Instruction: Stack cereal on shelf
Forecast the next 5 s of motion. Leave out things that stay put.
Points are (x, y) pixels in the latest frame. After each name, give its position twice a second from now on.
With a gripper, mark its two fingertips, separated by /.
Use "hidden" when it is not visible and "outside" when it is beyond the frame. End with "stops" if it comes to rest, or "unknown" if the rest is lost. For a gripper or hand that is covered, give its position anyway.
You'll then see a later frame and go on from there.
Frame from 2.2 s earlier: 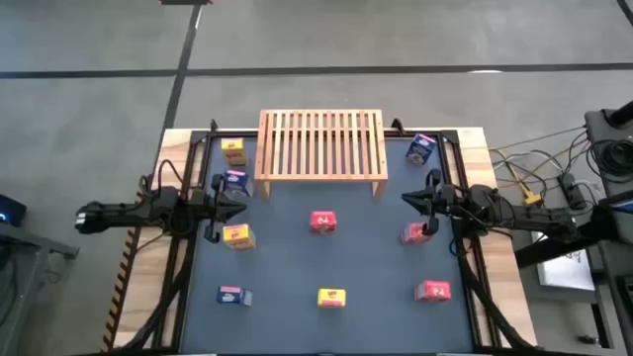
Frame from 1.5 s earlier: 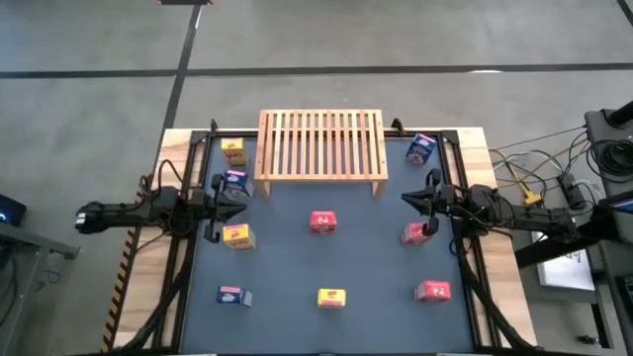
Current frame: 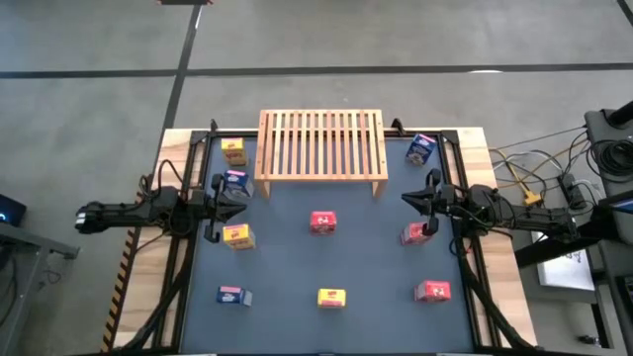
robot's left gripper: (248, 207)/(248, 207) (248, 207)/(248, 207) (248, 207)/(248, 207) (248, 207)/(248, 207) (248, 207)/(248, 207) (248, 207)/(248, 207) (247, 205)/(247, 205) (229, 172)/(229, 172) (233, 173)/(233, 173) (229, 208)/(229, 209) (230, 213)/(234, 232)

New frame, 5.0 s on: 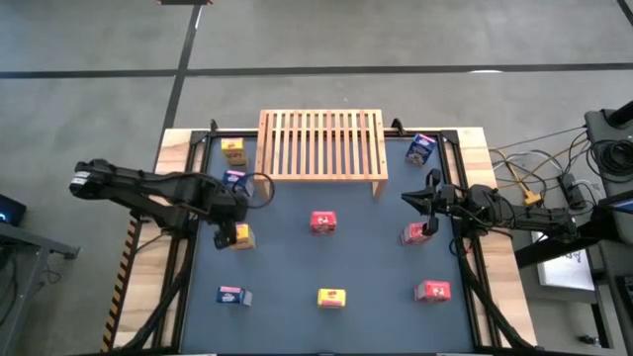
yellow cereal box: (238, 236) (238, 236) (238, 236) (240, 236) (252, 216) (267, 166) (278, 117) (282, 112) (278, 116) stops
robot's left gripper: (230, 213)/(234, 232) (234, 222)/(238, 244) (235, 224)/(238, 243) (239, 228)/(240, 239) (242, 217)/(242, 227) (249, 155)/(251, 168) (268, 105)/(270, 117) (274, 100)/(276, 110) (273, 106)/(274, 116) stops

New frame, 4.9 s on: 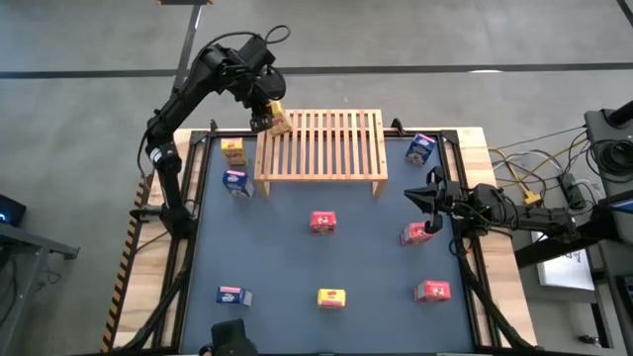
robot's left gripper: (270, 108)/(272, 117) (253, 123)/(255, 133) (265, 117)/(266, 127) (276, 107)/(277, 118) (274, 103)/(276, 120) (256, 91)/(260, 110) (254, 97)/(257, 115) (255, 101)/(261, 117) (257, 107)/(261, 121) (265, 112)/(268, 125) (265, 110)/(268, 128)

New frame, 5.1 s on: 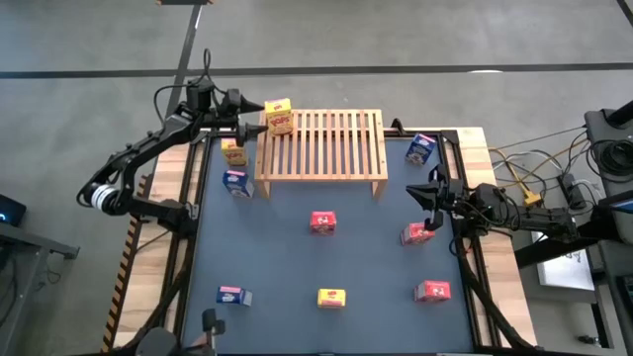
robot's left gripper: (265, 109)/(269, 127) (271, 107)/(274, 124) (273, 107)/(276, 121) (273, 105)/(276, 117) (274, 103)/(276, 114) (274, 103)/(276, 114) (274, 106)/(276, 117) (274, 106)/(277, 119) (272, 103)/(275, 120) (252, 90)/(260, 108) (229, 95)/(236, 118)

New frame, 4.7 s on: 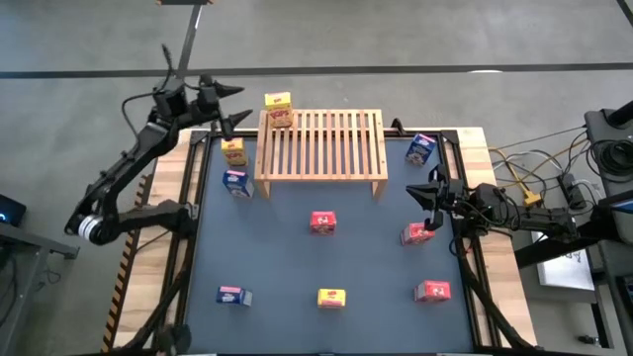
robot's left gripper: (244, 90)/(252, 109) (215, 99)/(222, 123) (211, 102)/(216, 125) (219, 100)/(223, 121) (230, 92)/(234, 111) (224, 96)/(226, 120) (235, 120)/(233, 143) (244, 146)/(237, 170) (254, 152)/(246, 175) (263, 150)/(255, 171) (263, 149)/(255, 171)
robot's right gripper: (402, 191)/(403, 190) (402, 191)/(403, 190) (403, 190)/(403, 189) (403, 189)/(403, 188) (403, 189)/(403, 188) (412, 178)/(412, 177) (399, 177)/(399, 176) (405, 208)/(406, 200) (411, 229)/(413, 211) (421, 237)/(421, 216) (421, 239)/(421, 218)

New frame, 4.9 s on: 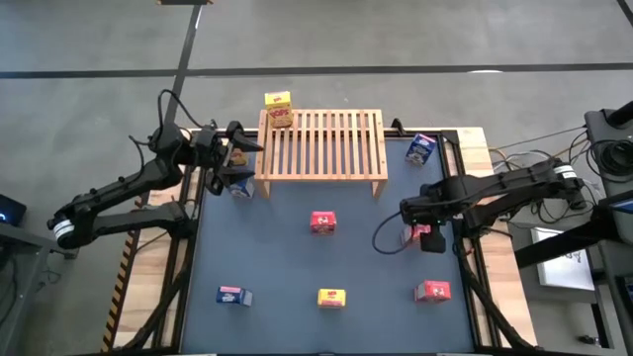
red cereal box: (417, 233) (417, 233) (417, 233) (417, 233) (417, 233) (407, 216) (388, 167) (368, 119) (364, 109) stops
robot's right gripper: (423, 238)/(423, 218) (419, 239)/(418, 220) (414, 237)/(413, 222) (413, 241)/(412, 228) (413, 240)/(412, 229) (413, 230)/(412, 221) (395, 170)/(397, 160) (373, 121)/(376, 111) (362, 108)/(364, 99) (361, 112)/(362, 104) (371, 113)/(372, 105)

